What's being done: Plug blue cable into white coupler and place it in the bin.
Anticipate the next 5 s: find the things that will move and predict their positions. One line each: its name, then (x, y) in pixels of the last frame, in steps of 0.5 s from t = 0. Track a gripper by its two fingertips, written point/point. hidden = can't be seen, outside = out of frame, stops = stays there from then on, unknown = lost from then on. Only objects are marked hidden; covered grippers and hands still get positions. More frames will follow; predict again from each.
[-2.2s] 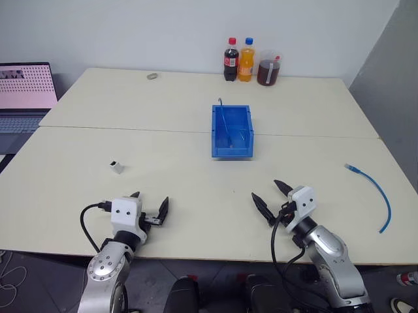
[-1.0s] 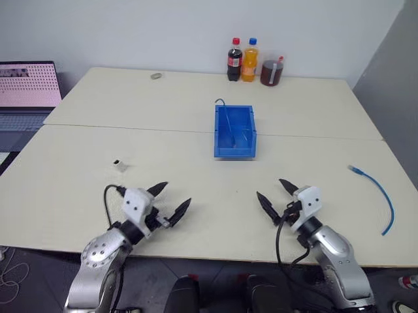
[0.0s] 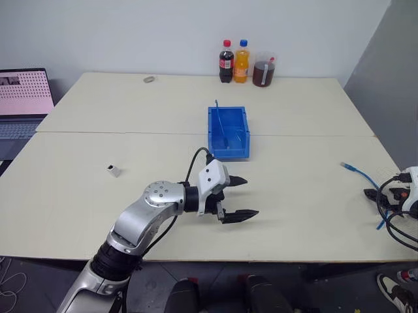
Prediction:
blue ethernet cable: (379, 192) (378, 191) (353, 189) (274, 189) (233, 193) (233, 194) (232, 194) (238, 188) (257, 175) (267, 168) (268, 166)
left gripper: (248, 182)/(259, 211) (249, 183)/(260, 212) (230, 192)/(241, 221) (189, 199)/(200, 225) (175, 187)/(187, 209) (184, 184)/(194, 203) (192, 192)/(197, 202) (200, 193)/(202, 197) (212, 183)/(213, 188) (217, 179)/(219, 184) (218, 177)/(220, 183)
right gripper: (370, 202)/(364, 190) (374, 197)/(372, 190) (350, 188)/(349, 184) (267, 183)/(268, 179) (230, 198)/(231, 182) (231, 208)/(234, 183) (229, 206)/(234, 180) (227, 211)/(235, 186) (222, 200)/(233, 180) (219, 185)/(229, 171) (218, 179)/(224, 170)

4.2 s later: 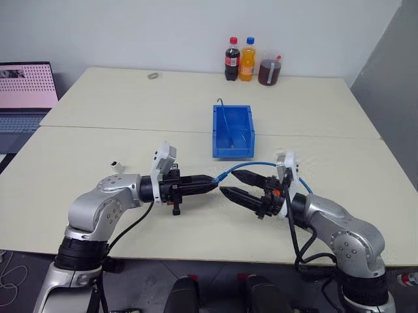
blue ethernet cable: (266, 169) (267, 167) (268, 165) (268, 164) (270, 164) (278, 164) (280, 163) stops
left gripper: (216, 179)/(218, 185) (217, 178)/(219, 184) (218, 177)/(220, 183) (217, 175)/(220, 184) (195, 168)/(208, 186) (150, 174)/(181, 177) (114, 176)/(144, 171) (109, 174)/(138, 164) (110, 173)/(132, 162) (114, 171)/(125, 165) (132, 174)/(142, 170)
right gripper: (219, 188)/(231, 171) (218, 182)/(227, 170) (217, 177)/(222, 169) (216, 173)/(218, 169) (219, 173)/(221, 170) (228, 172)/(231, 168) (231, 171)/(233, 168) stops

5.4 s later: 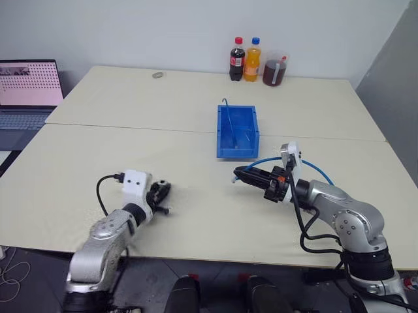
blue ethernet cable: (285, 163) (291, 168) (282, 174) (265, 180) (262, 180) (260, 179) (256, 179) (255, 180) (269, 167) (278, 119) (254, 102)
white coupler: (163, 185) (194, 201) (211, 206) (217, 205) (216, 206) (215, 206) (214, 207) (214, 209) (224, 194) (233, 142) (231, 122)
left gripper: (158, 183)/(170, 185) (194, 196)/(199, 205) (212, 201)/(215, 213) (217, 200)/(221, 213) (217, 200)/(220, 213) (216, 201)/(220, 213) (216, 201)/(219, 213) (215, 202)/(217, 217) (206, 181)/(213, 203) (196, 141)/(211, 163) (192, 125)/(210, 146)
right gripper: (233, 172)/(236, 168) (236, 179)/(239, 174) (227, 188)/(230, 182) (213, 198)/(215, 192) (212, 200)/(214, 193) (212, 202)/(213, 195) (211, 204)/(212, 196) (211, 204)/(212, 198) (221, 187)/(222, 181) (233, 133)/(233, 128) (243, 118)/(246, 106)

